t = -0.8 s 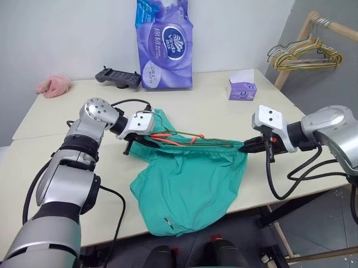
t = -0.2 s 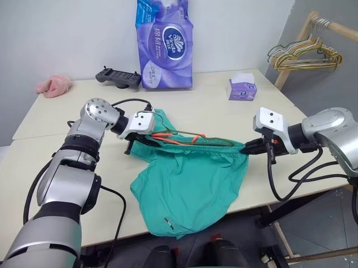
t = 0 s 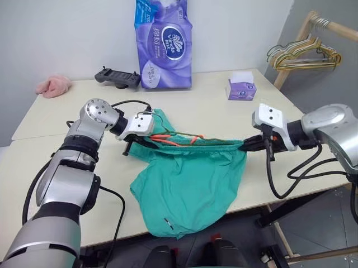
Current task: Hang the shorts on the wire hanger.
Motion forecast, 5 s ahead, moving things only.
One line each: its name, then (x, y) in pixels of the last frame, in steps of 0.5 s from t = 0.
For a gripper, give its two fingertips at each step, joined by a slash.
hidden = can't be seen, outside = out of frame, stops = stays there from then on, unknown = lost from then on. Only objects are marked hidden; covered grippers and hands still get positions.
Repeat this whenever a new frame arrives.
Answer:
green shorts with orange drawstring: (185, 178) (187, 175) (189, 172) (190, 171) (192, 172) (192, 172) (193, 171) (193, 169) (195, 170) (219, 152) (259, 152)
green wire hanger: (176, 137) (178, 135) (180, 133) (181, 132) (181, 133) (182, 133) (181, 133) (181, 130) (189, 130) (244, 116) hidden
left gripper: (159, 145)/(159, 148) (162, 144)/(162, 147) (164, 142)/(164, 144) (165, 140)/(165, 143) (166, 140)/(166, 143) (166, 141)/(166, 143) (165, 140)/(165, 143) (165, 130)/(166, 143) (161, 107)/(160, 131) (183, 113)/(191, 136) (215, 116)/(228, 139)
right gripper: (238, 146)/(238, 149) (218, 138)/(218, 141) (213, 133)/(211, 141) (218, 124)/(215, 144) (220, 127)/(217, 151) (219, 137)/(218, 154) (215, 139)/(215, 147) (215, 137)/(216, 142) (223, 141)/(223, 145) (250, 143)/(249, 147) outside

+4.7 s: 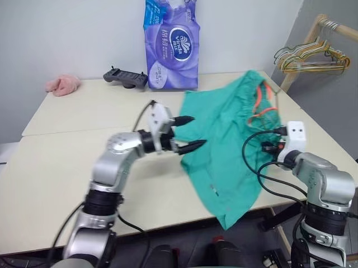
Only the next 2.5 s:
green shorts with orange drawstring: (230, 142) (278, 159) (326, 175) (352, 195) (347, 204) (342, 213)
left gripper: (195, 118)/(207, 141) (228, 115)/(243, 138) (261, 112)/(278, 136) (275, 110)/(294, 134) (272, 115)/(290, 138) (268, 119)/(287, 142)
right gripper: (262, 143)/(262, 147) outside outside outside outside (320, 166)/(298, 169)

